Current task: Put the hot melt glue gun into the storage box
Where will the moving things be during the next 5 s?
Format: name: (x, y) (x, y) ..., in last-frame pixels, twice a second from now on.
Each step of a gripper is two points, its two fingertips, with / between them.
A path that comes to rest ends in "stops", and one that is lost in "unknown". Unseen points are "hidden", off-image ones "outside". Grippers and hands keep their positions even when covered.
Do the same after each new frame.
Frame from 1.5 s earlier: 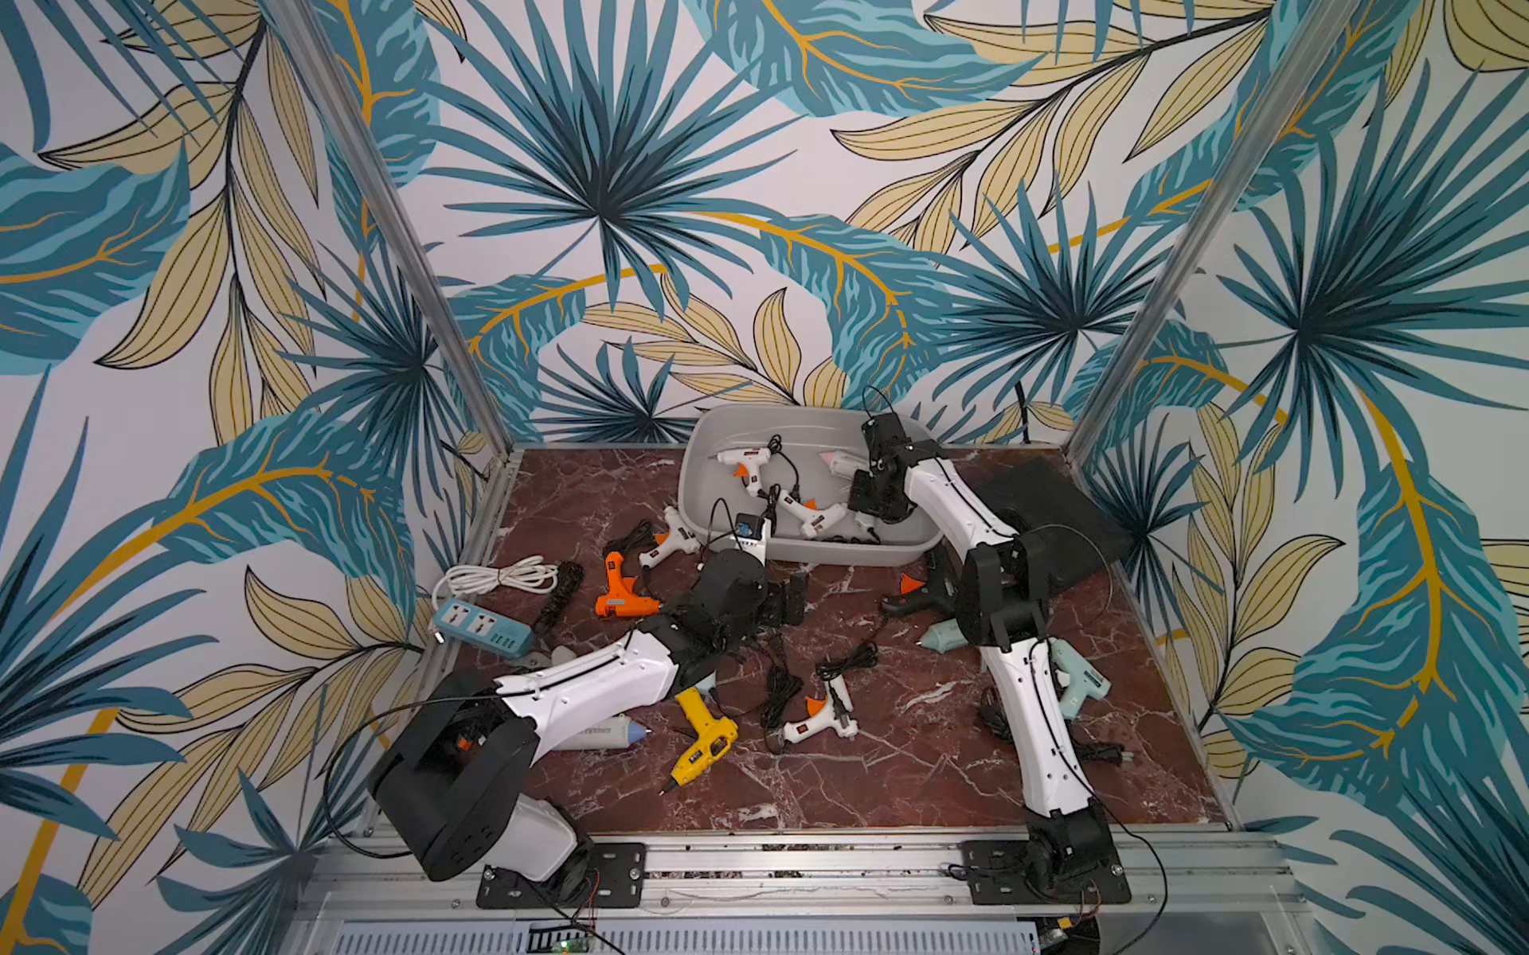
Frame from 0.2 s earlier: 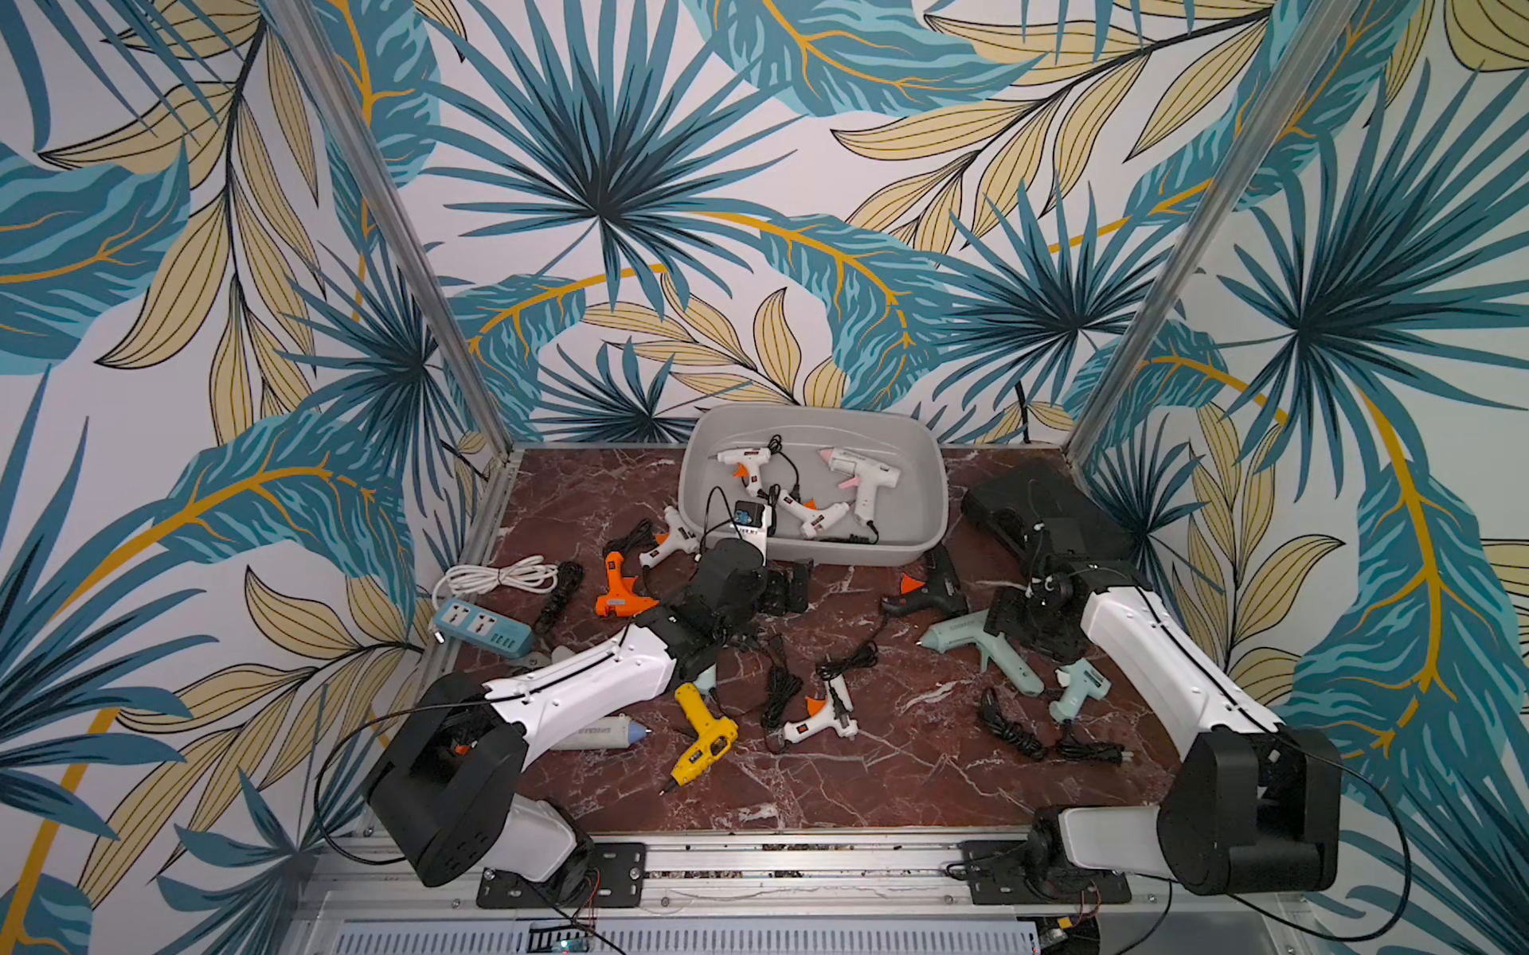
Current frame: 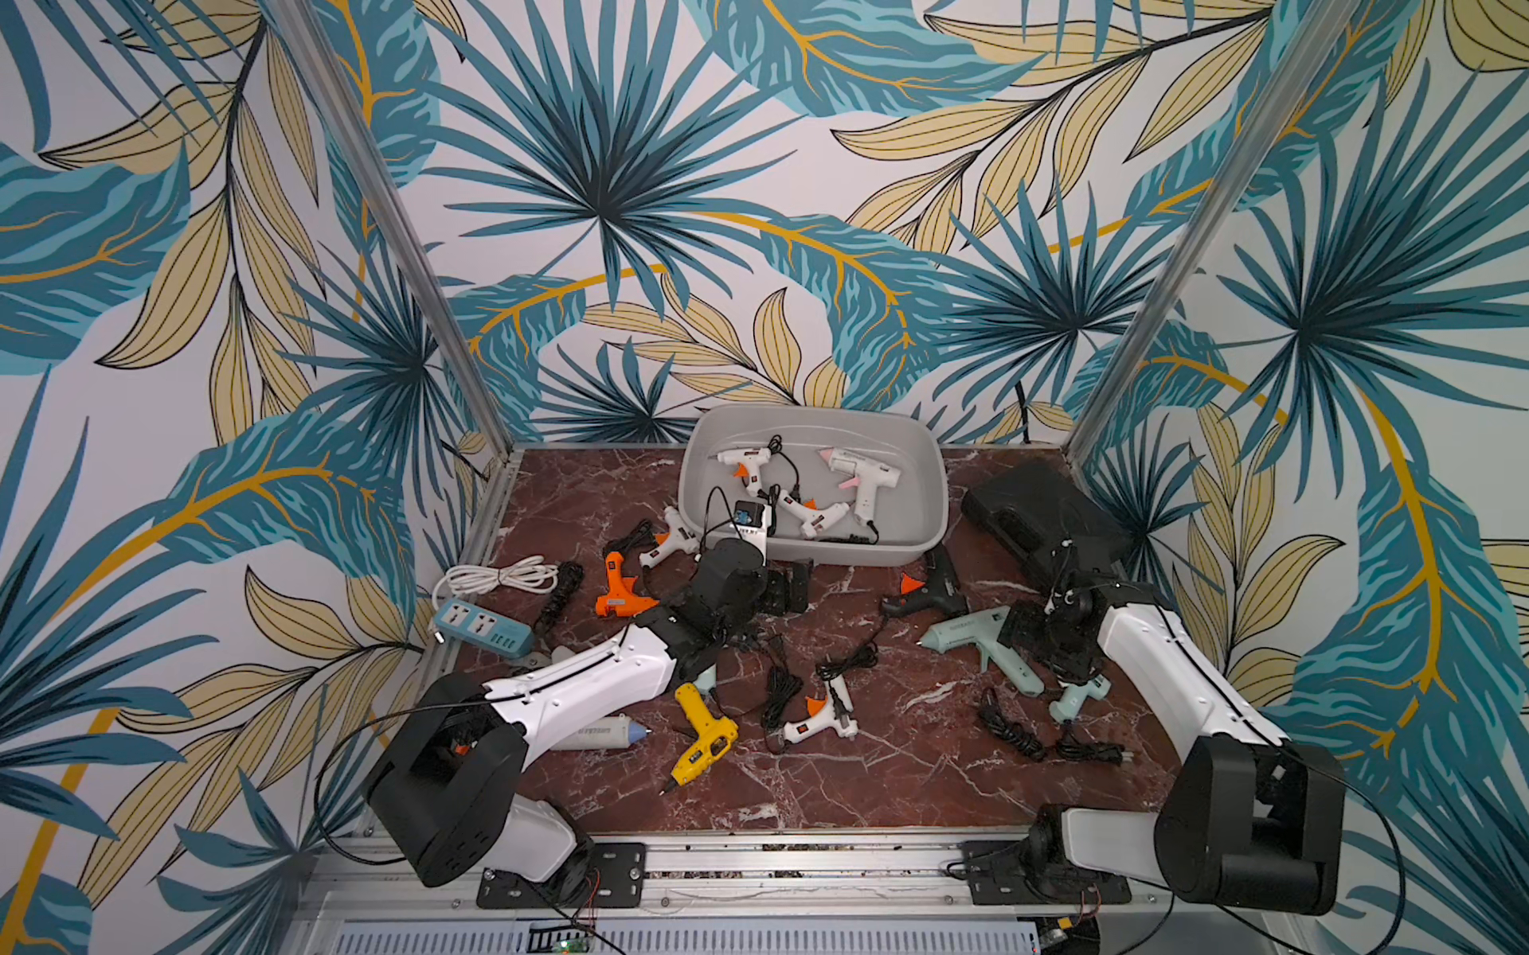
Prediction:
large sage-green glue gun: (982, 645) (971, 647) (961, 648) (951, 649) (953, 649) (962, 645) (968, 592) (968, 518) (949, 408) (906, 336) (841, 384)
robot's left gripper: (752, 553)/(810, 563) (752, 553)/(810, 562) (752, 556)/(810, 565) (751, 554)/(808, 563) (750, 552)/(808, 561) (750, 552)/(807, 561) (750, 552)/(807, 560) (748, 546)/(805, 552) (730, 541)/(790, 545) (723, 539)/(782, 541) (705, 537)/(765, 536)
robot's right gripper: (1001, 642)/(1047, 664) (990, 632)/(1027, 659) (974, 643)/(1007, 667) (951, 654)/(986, 676) (955, 670)/(992, 688) (960, 674)/(991, 686) (966, 649)/(988, 656) (963, 565)/(986, 571) (935, 442)/(956, 450) (884, 359)/(902, 368) (827, 412)/(845, 419)

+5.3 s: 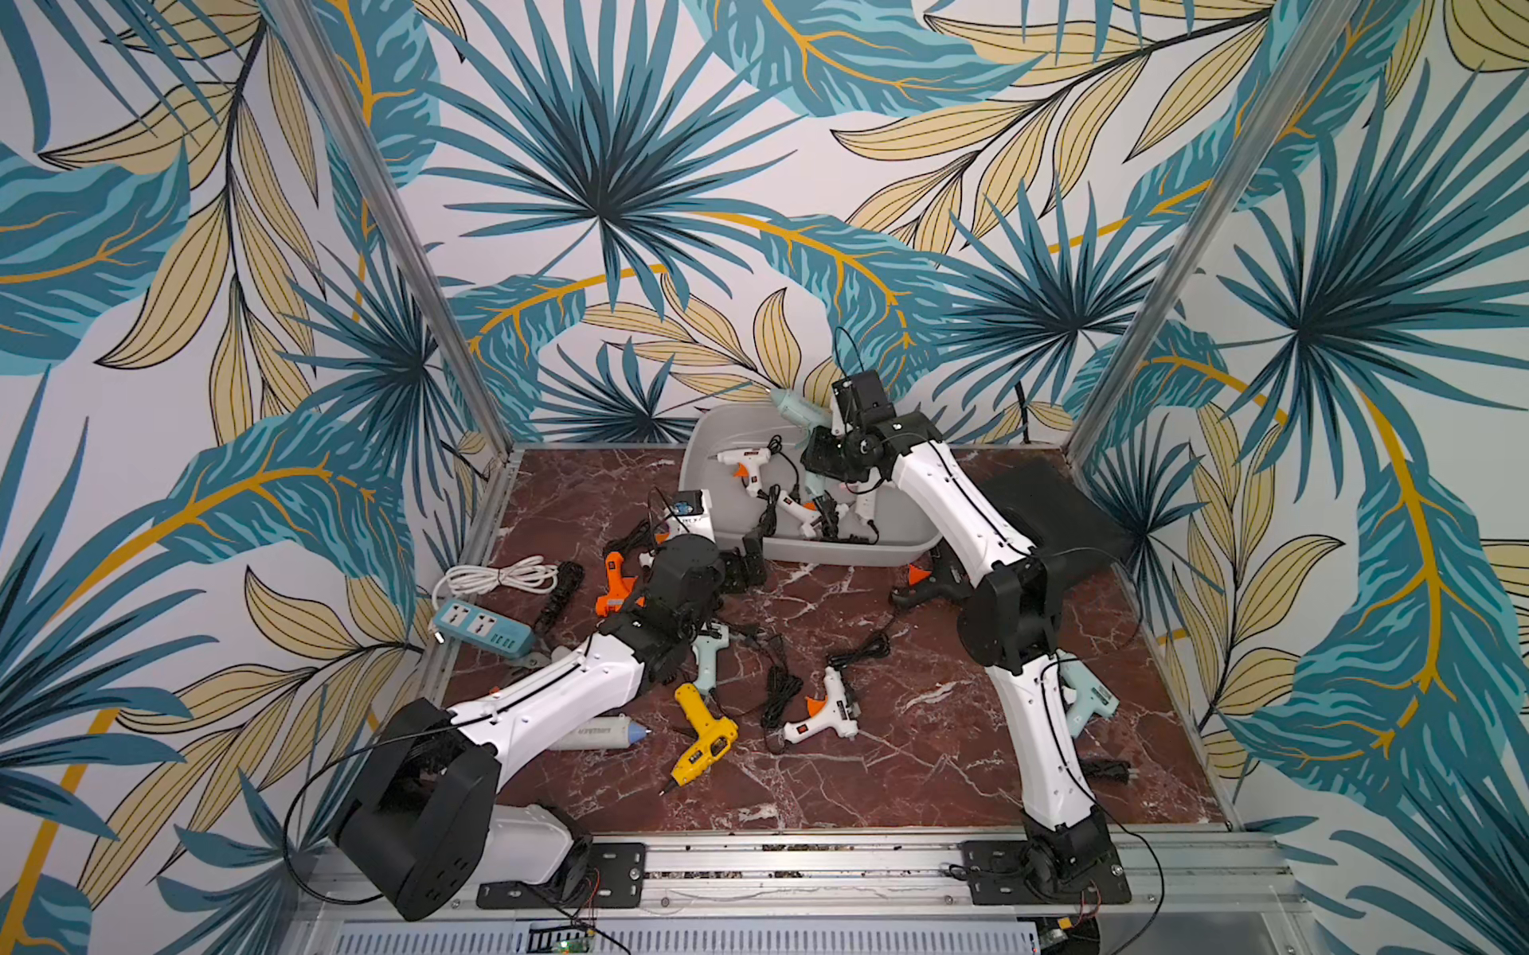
large sage-green glue gun: (810, 432) (808, 462) (801, 476) (802, 486) stops
robot's left gripper: (699, 535)/(758, 532) (698, 535)/(757, 531) (695, 542)/(755, 538) (700, 549)/(759, 548) (739, 523)/(795, 532) (854, 528)/(895, 557) (906, 569)/(931, 600) (908, 574)/(930, 609) (905, 584)/(925, 620) (914, 597)/(931, 630) (925, 597)/(934, 616)
robot's right gripper: (803, 458)/(822, 462) (804, 491)/(823, 493) (802, 505)/(820, 506) (801, 499)/(831, 499) (830, 449)/(874, 451) (974, 513)/(1037, 538) (1073, 568)/(1138, 615) (1088, 570)/(1152, 621) stops

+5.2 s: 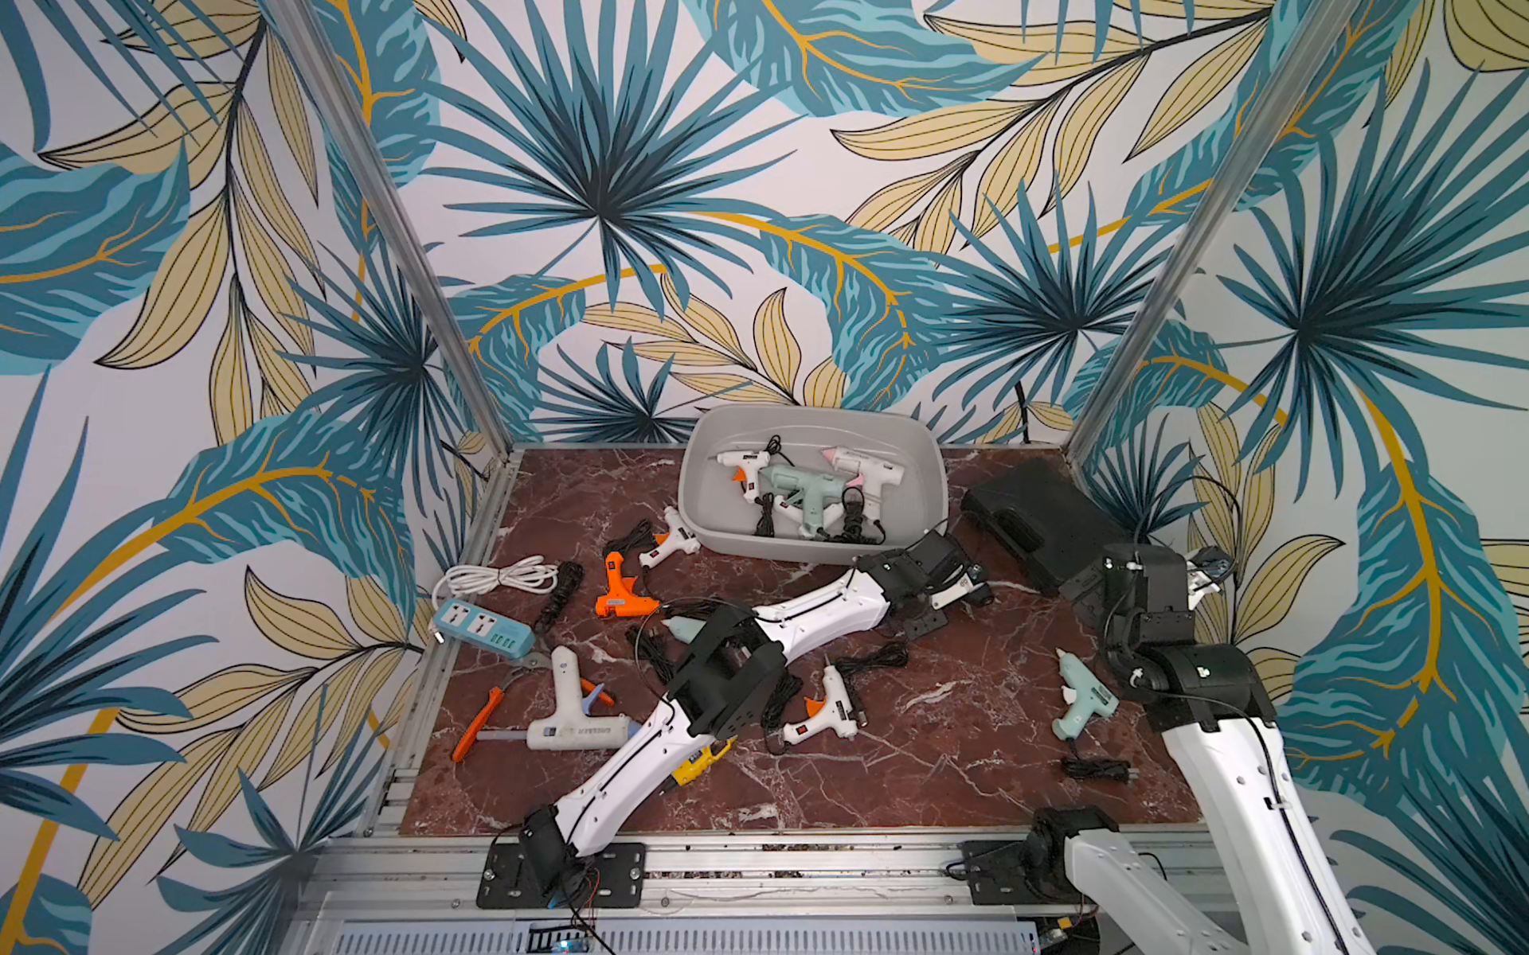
black glue gun with orange trigger: (953, 585) (979, 523) (930, 433) (845, 330) (857, 397) (884, 474) (895, 497) (902, 497) (897, 508) stops
robot's left gripper: (926, 600)/(936, 619) (953, 555)/(965, 576) (915, 482)/(930, 502) (815, 364)/(832, 384) (829, 426)/(836, 446) (854, 496)/(857, 515) (861, 509)/(862, 528) (866, 504)/(867, 524) (869, 494)/(869, 522) (869, 477)/(875, 528) (855, 412)/(879, 470)
robot's right gripper: (1091, 575)/(1152, 629) (1102, 580)/(1161, 638) (1109, 573)/(1169, 631) (1079, 560)/(1136, 613) (1065, 561)/(1121, 611) (1063, 561)/(1119, 611) (1058, 562)/(1115, 610) (1047, 568)/(1103, 615) (1040, 570)/(1096, 616) (1052, 593)/(1110, 640) (1070, 656)/(1125, 709)

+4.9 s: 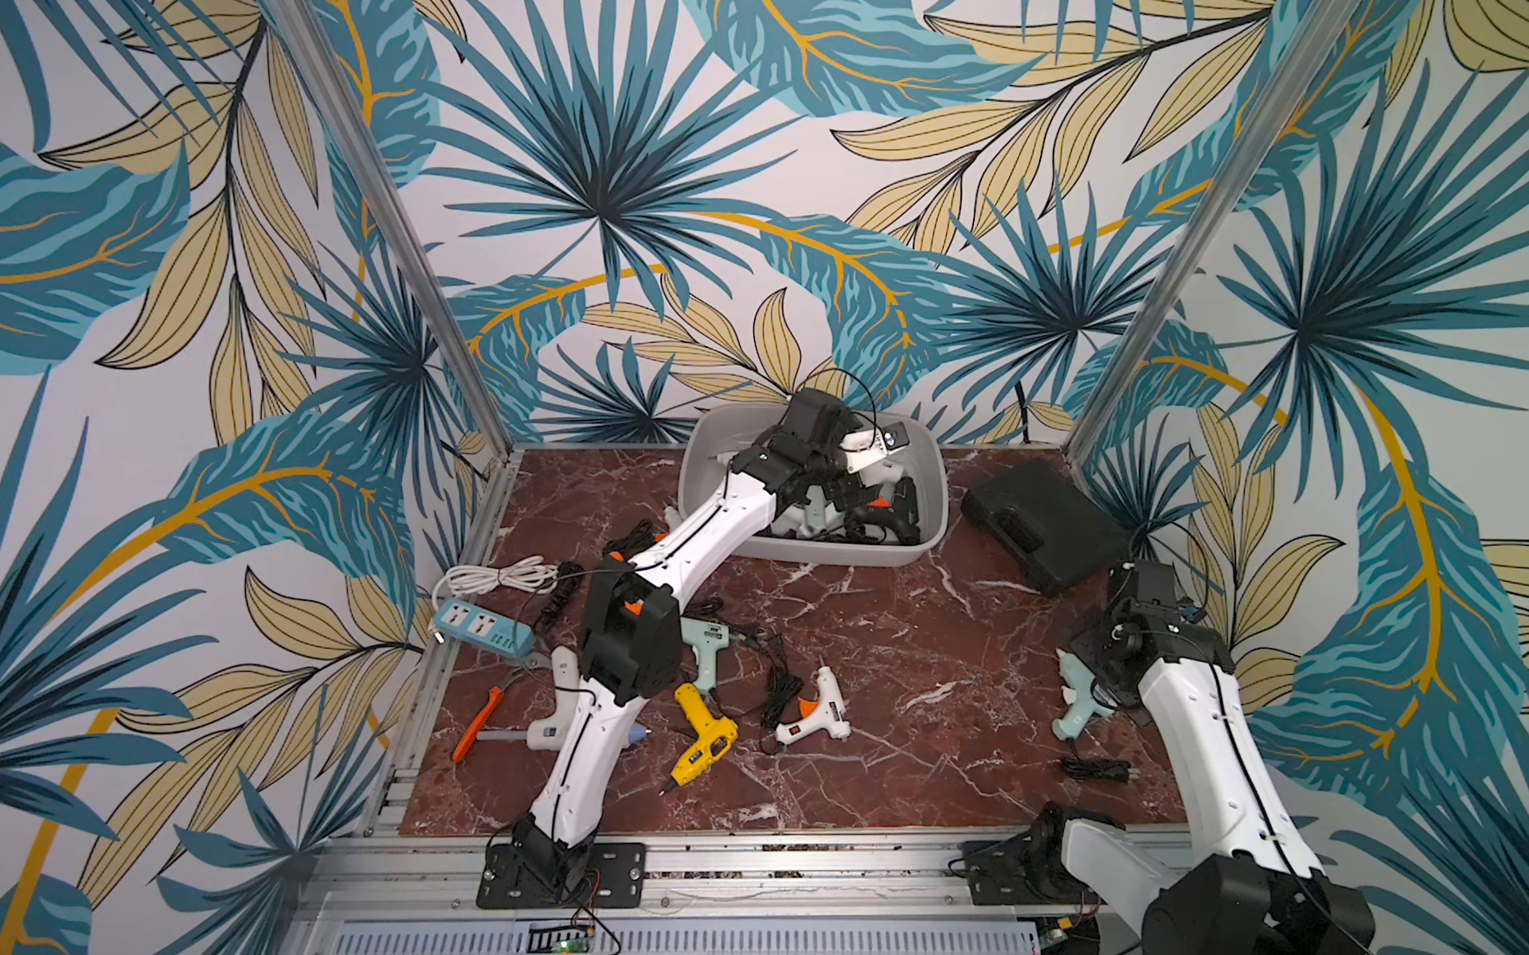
small pale-blue glue gun: (1082, 692) (1082, 692) (1082, 692) (1073, 668) (1066, 613) (1007, 523) (884, 431) (806, 423) (770, 465) (755, 495) (758, 500)
robot's left gripper: (862, 428)/(881, 485) (798, 404)/(846, 447) (758, 430)/(813, 460) (748, 430)/(806, 458) (734, 443)/(793, 466) (700, 458)/(762, 470) (682, 491)/(744, 494) (672, 503)/(733, 501) (664, 511)/(726, 508) stops
robot's right gripper: (1077, 644)/(1133, 696) (1052, 681)/(1104, 734) (1041, 680)/(1085, 728) (1051, 683)/(1065, 697) (1052, 641)/(1065, 653) (991, 541)/(1006, 545) (872, 441)/(887, 439) (807, 438)/(821, 434) (777, 488)/(788, 482) (768, 515)/(779, 508) (773, 518)/(784, 510)

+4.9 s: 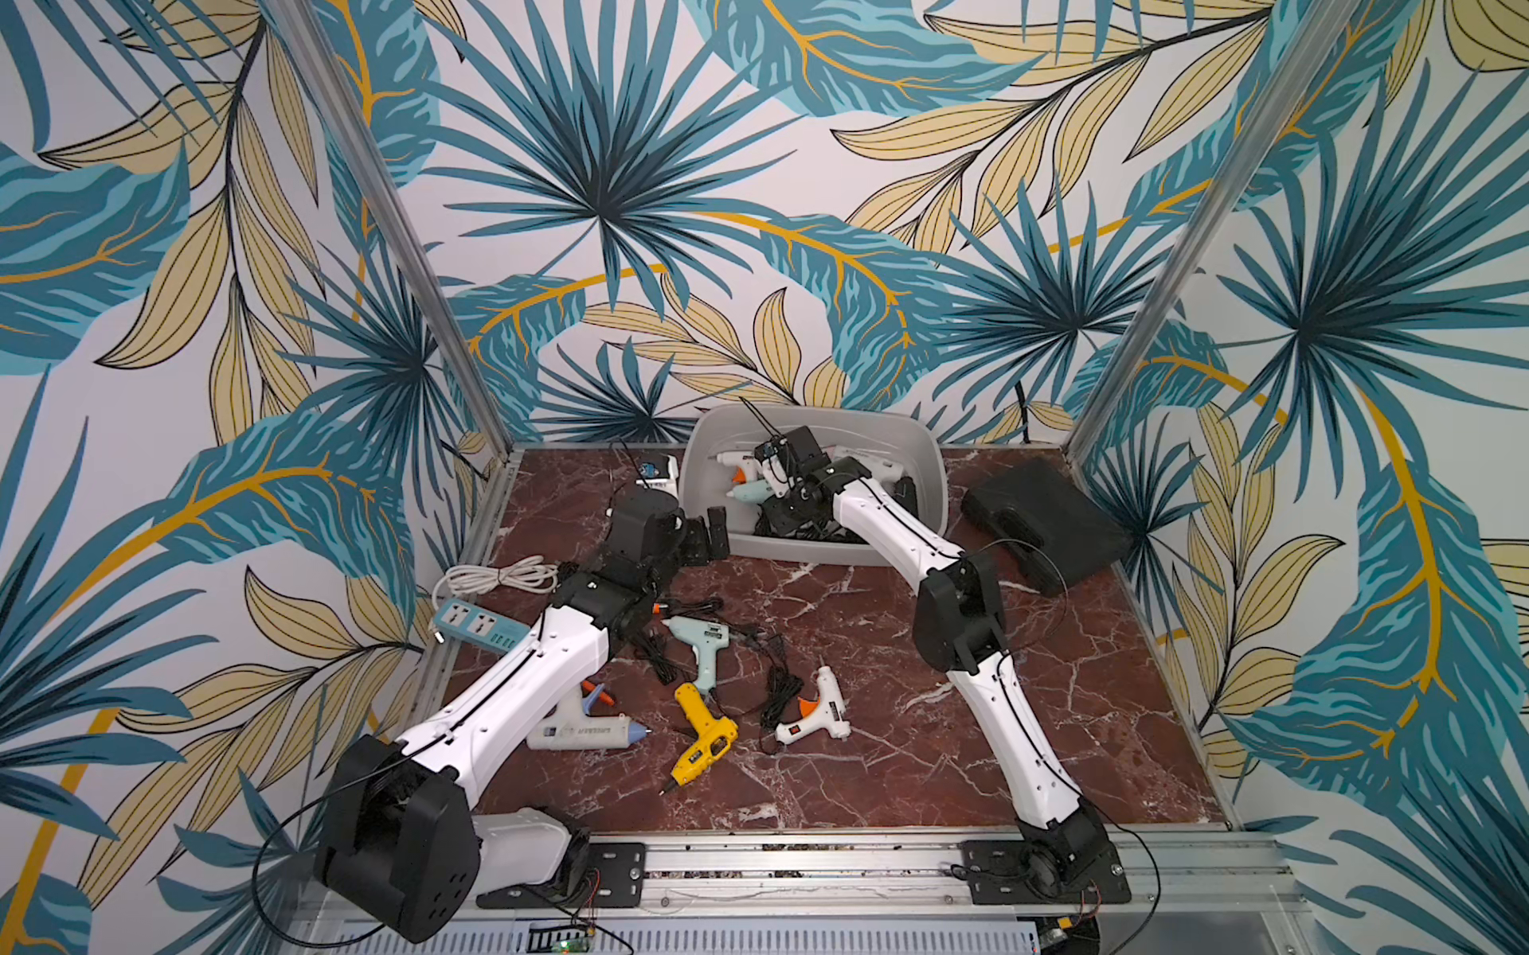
small white glue gun with orange trigger: (819, 711) (819, 711) (819, 711) (819, 711) (819, 711) (819, 711) (819, 711) (818, 707) (841, 654) (853, 523) (810, 414)
robot's left gripper: (660, 514)/(722, 511) (661, 528)/(723, 529) (696, 547)/(748, 561) (774, 605)/(807, 637) (794, 665)/(818, 697) (794, 707)/(817, 740) (789, 715)/(811, 745) (792, 722)/(800, 734) (819, 671)/(828, 682) (842, 534)/(854, 543) (792, 385)/(807, 392)
robot's right gripper: (773, 517)/(784, 510) (768, 524)/(790, 508) (766, 485)/(805, 467) (867, 493)/(930, 491) (980, 529)/(1048, 556) (1013, 535)/(1081, 571) (1014, 536)/(1082, 571) (1014, 536)/(1082, 571) (1020, 535)/(1088, 573) stops

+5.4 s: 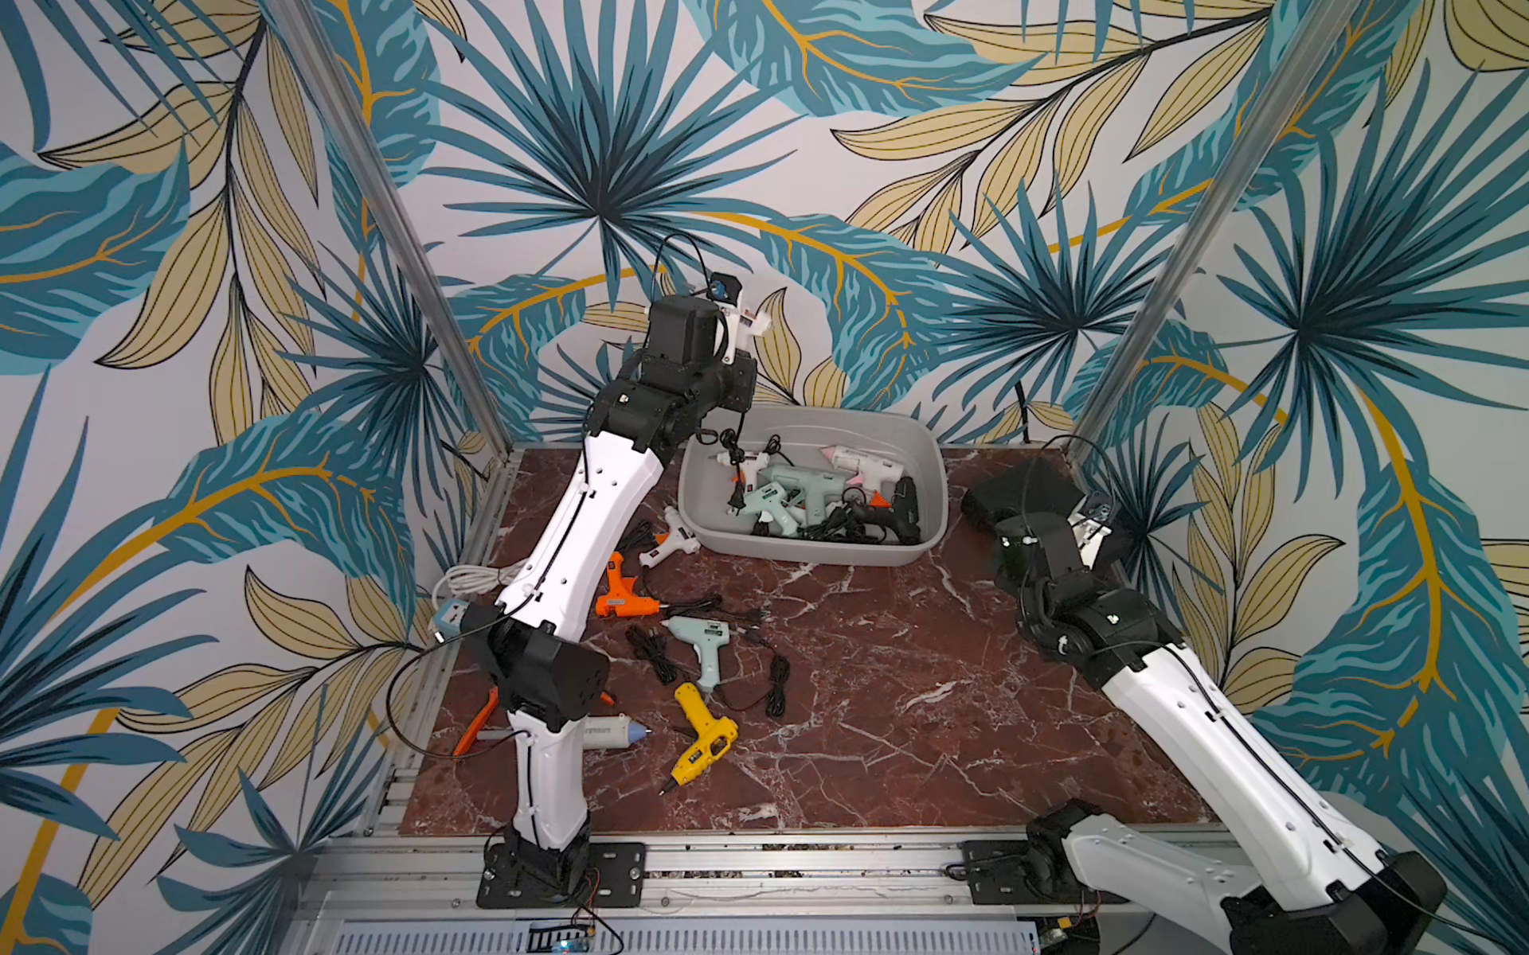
small white glue gun with orange trigger: (745, 339) (738, 402) (735, 455) (730, 473) stops
robot's left gripper: (735, 359)/(750, 362) (726, 415)/(739, 418) (731, 481)/(742, 482) (727, 491)/(739, 492) (721, 491)/(737, 492) (715, 495)/(741, 496) (700, 445)/(755, 446) (591, 506)/(654, 491) (468, 551)/(533, 507) stops
robot's right gripper: (1011, 542)/(1080, 575) (986, 545)/(1053, 573) (985, 543)/(1053, 571) (980, 545)/(1046, 573) (974, 548)/(1039, 575) (969, 549)/(1031, 572) (920, 551)/(973, 561) (785, 603)/(822, 589) (699, 691)/(723, 670) (687, 724)/(706, 704) (686, 726)/(703, 708)

